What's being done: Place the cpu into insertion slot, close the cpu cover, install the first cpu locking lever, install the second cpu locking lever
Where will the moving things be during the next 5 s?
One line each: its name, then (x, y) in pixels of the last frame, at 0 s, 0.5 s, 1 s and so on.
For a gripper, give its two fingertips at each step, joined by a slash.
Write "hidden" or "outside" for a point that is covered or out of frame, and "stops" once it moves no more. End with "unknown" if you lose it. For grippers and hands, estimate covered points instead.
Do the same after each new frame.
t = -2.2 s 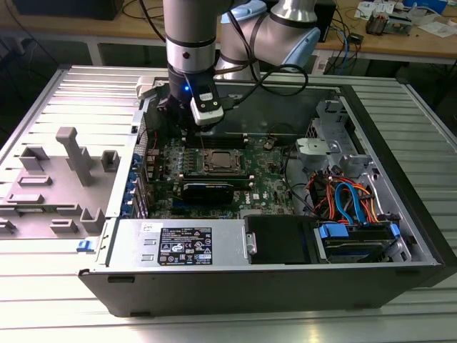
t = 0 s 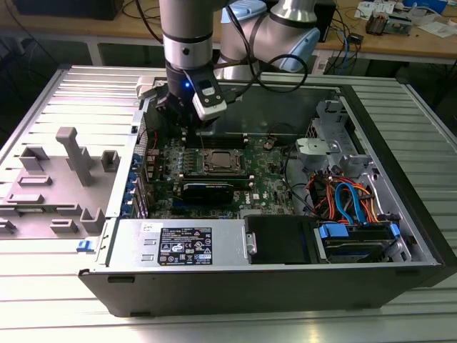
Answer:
metal CPU locking lever: (203, 142) (203, 142) (203, 142) (204, 142) (205, 141) (209, 142) (213, 143) stops
gripper: (192, 140)/(192, 140) (191, 136)/(191, 136) (192, 135)/(191, 135) (195, 133)/(195, 133) (202, 133)/(201, 133) (207, 133)/(207, 133) (210, 135)/(210, 135) (211, 135)/(211, 135) (213, 136)/(213, 136) (215, 138)/(215, 138) (217, 138)/(217, 138)

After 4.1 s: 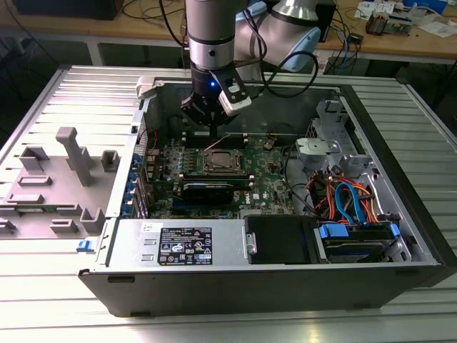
gripper: (213, 137)/(213, 137) (216, 138)/(216, 138) (217, 138)/(217, 138) (218, 139)/(217, 139) (219, 139)/(218, 139) (219, 138)/(218, 138) (219, 138)/(219, 138) (220, 138)/(220, 138) (222, 139)/(222, 139) (224, 140)/(224, 140) (226, 142)/(225, 142)

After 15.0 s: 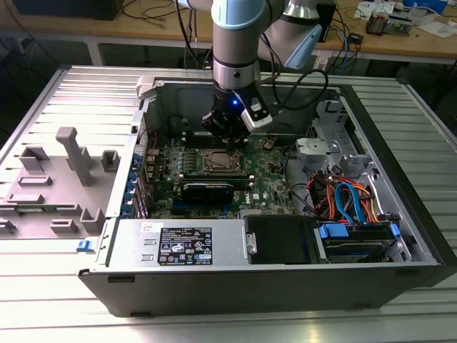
gripper: (230, 149)/(230, 149) (230, 149)/(230, 149) (231, 146)/(230, 146) (231, 142)/(231, 142) (232, 138)/(231, 138) (233, 130)/(233, 130) (233, 133)/(233, 133) (233, 137)/(233, 137) (233, 144)/(233, 144) stops

